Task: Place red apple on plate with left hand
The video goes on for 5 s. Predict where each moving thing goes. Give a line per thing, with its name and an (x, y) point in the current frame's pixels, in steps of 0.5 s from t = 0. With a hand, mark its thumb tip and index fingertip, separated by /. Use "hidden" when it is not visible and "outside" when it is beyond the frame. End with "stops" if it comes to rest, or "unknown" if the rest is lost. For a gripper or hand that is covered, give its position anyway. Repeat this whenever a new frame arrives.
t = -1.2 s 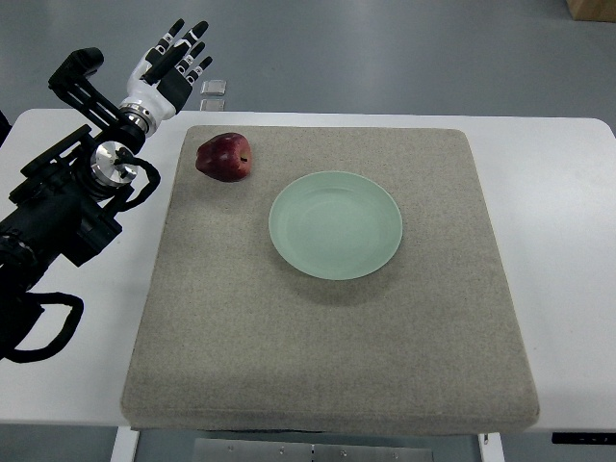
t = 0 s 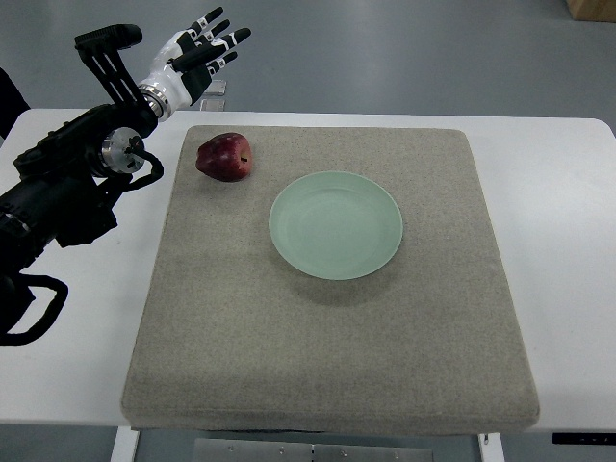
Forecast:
red apple: (224, 157) (224, 157) (224, 157) (224, 157) (224, 157) (224, 157) (224, 157) (224, 157) (226, 155) (259, 155) (302, 164)
black and white robot hand: (248, 32)/(220, 10) (280, 81)/(266, 33) (277, 134)/(290, 66) (257, 152)/(277, 87) (236, 169)/(265, 108) (216, 187)/(252, 129) (213, 179)/(243, 123) (219, 182)/(247, 135) (223, 180)/(248, 136) (254, 180)/(283, 136) (294, 190)/(329, 145)

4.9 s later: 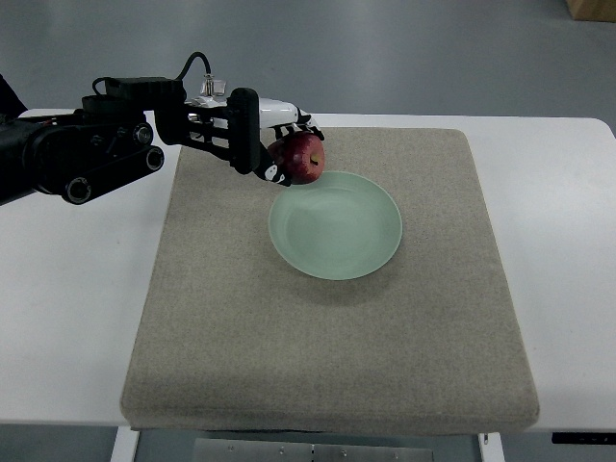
red apple: (296, 158) (319, 183) (333, 204) (329, 209) stops
black and white robot hand: (289, 184)/(322, 138) (309, 209)/(348, 165) (322, 229)/(363, 187) (319, 236)/(365, 186) (309, 216)/(349, 158) (291, 158)/(309, 93) (273, 101)/(270, 29) (218, 39)/(196, 1) (175, 0)/(147, 1) (189, 0)/(168, 2) (195, 0)/(178, 0)

